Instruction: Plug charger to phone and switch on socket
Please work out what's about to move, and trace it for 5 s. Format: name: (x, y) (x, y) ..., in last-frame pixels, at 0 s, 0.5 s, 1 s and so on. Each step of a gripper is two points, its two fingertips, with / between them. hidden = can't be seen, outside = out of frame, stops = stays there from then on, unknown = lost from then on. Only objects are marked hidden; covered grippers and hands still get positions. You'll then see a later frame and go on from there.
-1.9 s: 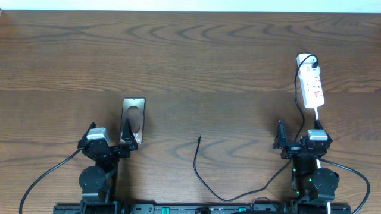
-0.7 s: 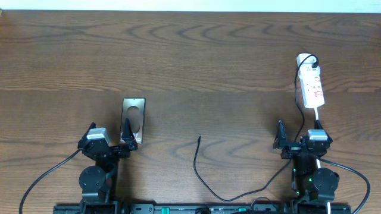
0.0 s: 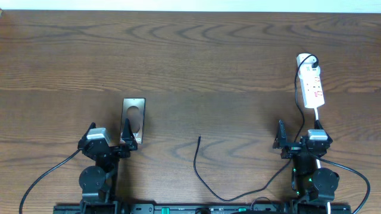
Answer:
robot's left gripper: (96, 123)/(127, 121) (96, 123)/(127, 121) (95, 123)/(127, 120) (82, 104)/(119, 102) (95, 78)/(127, 79) (114, 94)/(128, 94) (107, 96)/(135, 95) (111, 105)/(138, 104) (113, 115)/(140, 113) (115, 118)/(141, 117) (118, 118)/(144, 117)

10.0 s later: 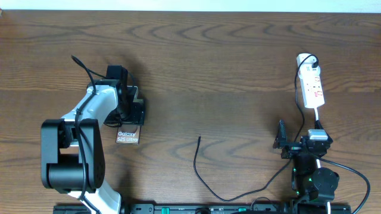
Galaxy S25 Ultra phone: (130, 121) (130, 119) (130, 119) (130, 118) (130, 115) (131, 105) (148, 96) (149, 75) (144, 67) (140, 68) (141, 68)
robot's left gripper: (121, 121)/(142, 122) (124, 119)/(140, 120) (123, 119)/(140, 120) (123, 119)/(140, 120) (123, 117)/(141, 118) (121, 104)/(139, 105) (141, 98)/(157, 94) (153, 74)/(157, 62) (139, 74)/(134, 53) (142, 76)/(136, 54) (142, 76)/(136, 54)

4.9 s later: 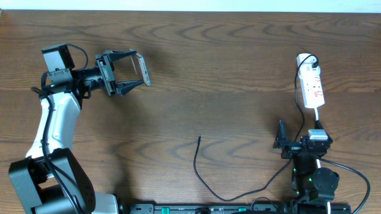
Galaxy S25 Ultra phone: (141, 68) (141, 68) (141, 68) (140, 68) (139, 67) (138, 66) (136, 65) (135, 65) (136, 64) (143, 61) (152, 54)
robot's left gripper: (142, 76)/(136, 54) (143, 77)/(136, 54) (143, 77)/(136, 54) (143, 77)/(136, 54) (142, 76)/(136, 54) (139, 74)/(134, 53) (137, 73)/(132, 52) (137, 73)/(132, 52) (137, 73)/(132, 52) (143, 70)/(140, 49) (155, 62)/(154, 43)
robot's right gripper: (281, 121)/(315, 121) (281, 121)/(315, 121) (281, 121)/(315, 121) (281, 121)/(315, 121) (281, 121)/(315, 121) (281, 121)/(315, 121) (282, 121)/(315, 121) (282, 120)/(316, 121) (272, 119)/(306, 112) (257, 91)/(284, 73) (232, 79)/(245, 59)

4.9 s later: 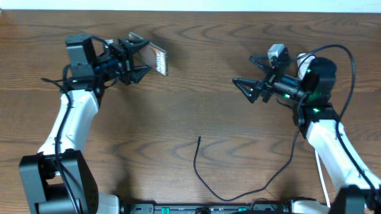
Galaxy S25 Ultra phone: (149, 54) (165, 53) (180, 53) (191, 55) (203, 57) (209, 58) (209, 59) (226, 52) (243, 48) (211, 48) (201, 51)
robot's left gripper: (151, 62)/(150, 43) (167, 61)/(168, 42) (178, 60)/(180, 42) (189, 65)/(192, 46) (201, 69)/(206, 51) (207, 70)/(212, 52) (208, 70)/(213, 53) (198, 69)/(202, 45) (168, 47)/(172, 28) (169, 42)/(173, 25) (180, 44)/(183, 25)
robot's right gripper: (233, 79)/(248, 59) (214, 83)/(226, 60) (198, 74)/(219, 62) (198, 72)/(219, 61) (199, 72)/(218, 63) (203, 71)/(213, 66) (210, 68)/(210, 68) (230, 57)/(231, 57) (240, 50)/(240, 50) (212, 51)/(212, 51) (202, 54)/(202, 54)

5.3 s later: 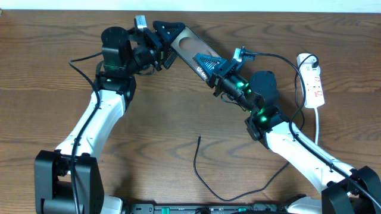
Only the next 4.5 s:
Galaxy S25 Ultra phone: (195, 52) (196, 53) (196, 53) (185, 50) (150, 45) (114, 44) (116, 45) stops
robot's left gripper: (182, 44)/(185, 25) (192, 45)/(195, 29) (193, 39)/(194, 36) (193, 38)/(193, 37) (133, 24)/(133, 24) (108, 28)/(108, 27) stops
robot's right gripper: (196, 57)/(196, 57) (195, 58)/(195, 58) (195, 58)/(195, 58) (197, 47)/(193, 67) (203, 47)/(203, 66) (186, 58)/(203, 75) (179, 108)/(203, 118) (182, 129)/(210, 138) (185, 142)/(209, 149) (184, 147)/(204, 154)

